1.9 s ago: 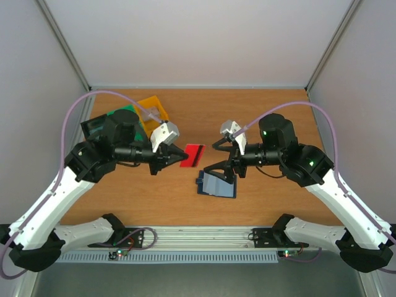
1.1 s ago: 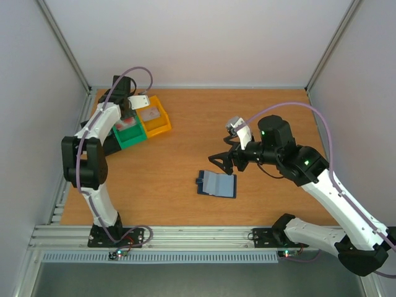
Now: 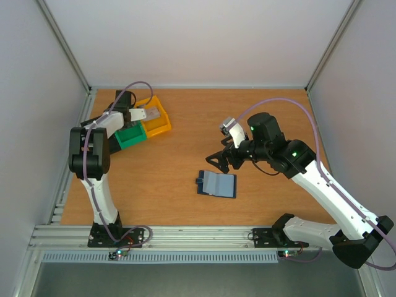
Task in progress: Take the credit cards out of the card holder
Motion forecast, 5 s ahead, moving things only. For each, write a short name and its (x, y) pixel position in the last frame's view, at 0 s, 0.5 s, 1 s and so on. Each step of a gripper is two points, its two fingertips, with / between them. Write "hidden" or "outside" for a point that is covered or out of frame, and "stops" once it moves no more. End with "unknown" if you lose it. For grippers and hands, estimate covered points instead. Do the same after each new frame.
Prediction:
blue card holder: (217, 184) (217, 184) (217, 184) (217, 184) (215, 184) (213, 181) (215, 182) (215, 181) (215, 181) (214, 179) (214, 161)
robot's left gripper: (122, 116)/(124, 120) (122, 110)/(128, 125) (126, 103)/(139, 117) (176, 183)/(190, 183) (195, 191)/(210, 184) (204, 185)/(205, 184) (205, 185)/(206, 185) (205, 185)/(206, 184) (205, 185)/(206, 184) (205, 185)/(206, 184) (212, 172)/(213, 172)
robot's right gripper: (210, 163)/(219, 140) (211, 163)/(221, 140) (232, 171)/(244, 166) (225, 189)/(233, 187) (224, 187)/(229, 185) (216, 183)/(218, 182) (206, 177)/(212, 175) (228, 182)/(237, 179) (216, 184)/(230, 178) (212, 184)/(226, 180) (209, 165)/(221, 160)

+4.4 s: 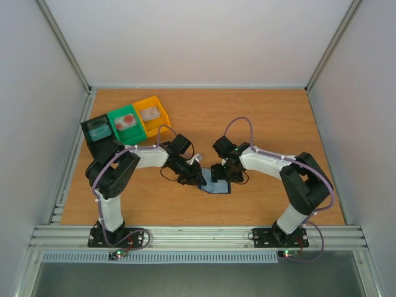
blue card holder: (214, 181) (214, 163) (213, 147) (205, 139) (207, 142) (208, 144) (207, 143) (203, 141) (204, 140) (206, 140) (208, 142)
robot's left gripper: (205, 185)/(206, 184) (210, 177)/(211, 177) (199, 155)/(200, 155) (193, 145)/(193, 146) (194, 150)/(194, 152) (196, 149)/(196, 150) (198, 149)/(198, 150) (198, 149)/(199, 150) (198, 147)/(198, 148) (198, 148)/(198, 149) (196, 153)/(197, 165)
robot's right gripper: (213, 184)/(227, 179) (207, 169)/(219, 165) (221, 153)/(231, 142) (228, 169)/(229, 152) (231, 151)/(234, 143) (226, 161)/(229, 145) (213, 161)/(219, 139) (201, 154)/(213, 131) (198, 154)/(209, 132) (210, 147)/(217, 135) (215, 145)/(215, 145)

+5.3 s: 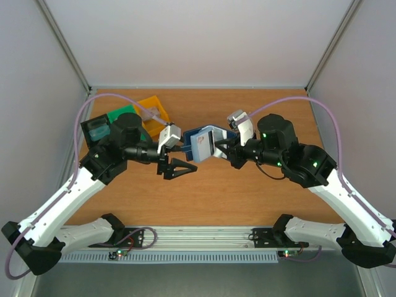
blue card holder: (209, 143) (210, 149) (209, 154) (204, 155) (202, 156) (201, 154) (199, 151) (200, 151) (203, 153) stops
robot's left gripper: (195, 148)/(196, 169) (196, 157)/(196, 158) (196, 163)/(195, 166) (192, 161)/(192, 162) (187, 160)/(187, 161) (186, 156)/(187, 157) (188, 157)/(189, 158) (190, 158)/(191, 159) (193, 161)/(194, 164) (193, 160)/(194, 161) (192, 157)/(192, 158)
robot's right gripper: (216, 144)/(216, 144) (217, 147)/(217, 147) (214, 152)/(214, 152) (214, 158)/(223, 141) (210, 161)/(224, 137) (213, 163)/(227, 138) (187, 153)/(204, 130) (191, 152)/(200, 137) (195, 153)/(202, 140) (200, 154)/(207, 140) (199, 153)/(212, 134)

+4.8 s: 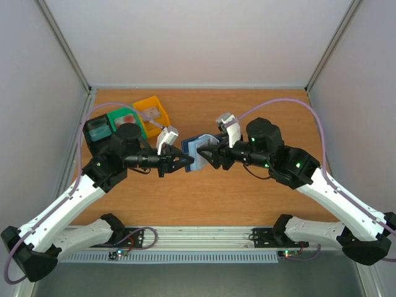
blue card holder: (204, 152) (204, 149) (202, 148) (201, 147) (203, 149) (200, 147) (195, 142) (185, 148) (185, 161) (178, 169) (175, 171)
robot's left gripper: (192, 158)/(193, 159) (192, 157)/(192, 158) (191, 155)/(191, 156) (190, 154)/(190, 155) (189, 156)/(190, 157) (181, 144)/(185, 150) (185, 153)/(187, 160) (184, 154)/(187, 158) (175, 160)/(178, 182) (169, 157)/(175, 178) (174, 172)/(174, 173)
robot's right gripper: (200, 152)/(209, 137) (200, 160)/(212, 138) (198, 158)/(212, 136) (201, 147)/(213, 132) (211, 154)/(217, 144) (218, 158)/(218, 157) (217, 145)/(217, 145) (198, 161)/(198, 161) (195, 174)/(195, 174) (193, 175)/(193, 175) (196, 183)/(195, 169)

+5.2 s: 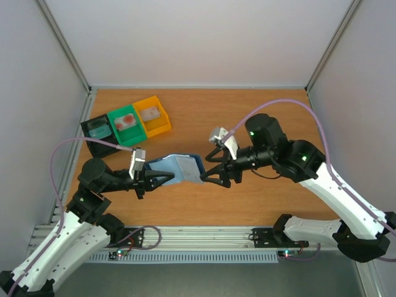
blue card holder: (175, 170) (175, 168) (174, 162) (170, 157) (169, 157) (170, 156) stops
robot's left gripper: (174, 172)/(174, 173) (175, 172)/(175, 173) (170, 162)/(171, 163) stops
robot's right gripper: (203, 180)/(203, 158) (193, 170)/(196, 149) (198, 166)/(205, 144) (173, 174)/(179, 153) (163, 169)/(173, 147) (170, 165)/(177, 150) (179, 161)/(191, 140) (189, 159)/(197, 142) (185, 155)/(189, 148) (189, 158)/(196, 146) (186, 159)/(192, 149)

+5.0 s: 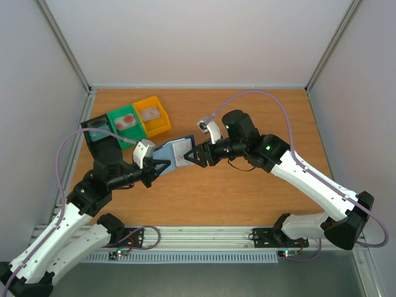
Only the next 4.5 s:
blue card holder: (173, 155) (173, 155) (173, 156) (173, 156) (174, 156) (174, 156) (174, 157) (175, 158) (176, 159) (179, 163)
robot's left gripper: (168, 161)/(169, 162) (168, 161)/(169, 162) (169, 162)/(170, 162) (169, 161)/(169, 162) (169, 162)/(169, 163) (169, 162)/(170, 163) (169, 162)/(170, 163) (169, 162)/(170, 163) (174, 165)/(176, 168) (177, 168)/(177, 168)
robot's right gripper: (186, 159)/(192, 149) (184, 162)/(187, 155) (186, 159)/(190, 153) (186, 165)/(192, 155) (184, 166)/(193, 150) (181, 166)/(191, 148) (179, 170)/(187, 152) (181, 169)/(185, 158) (185, 158)/(185, 158) (188, 173)/(192, 160)

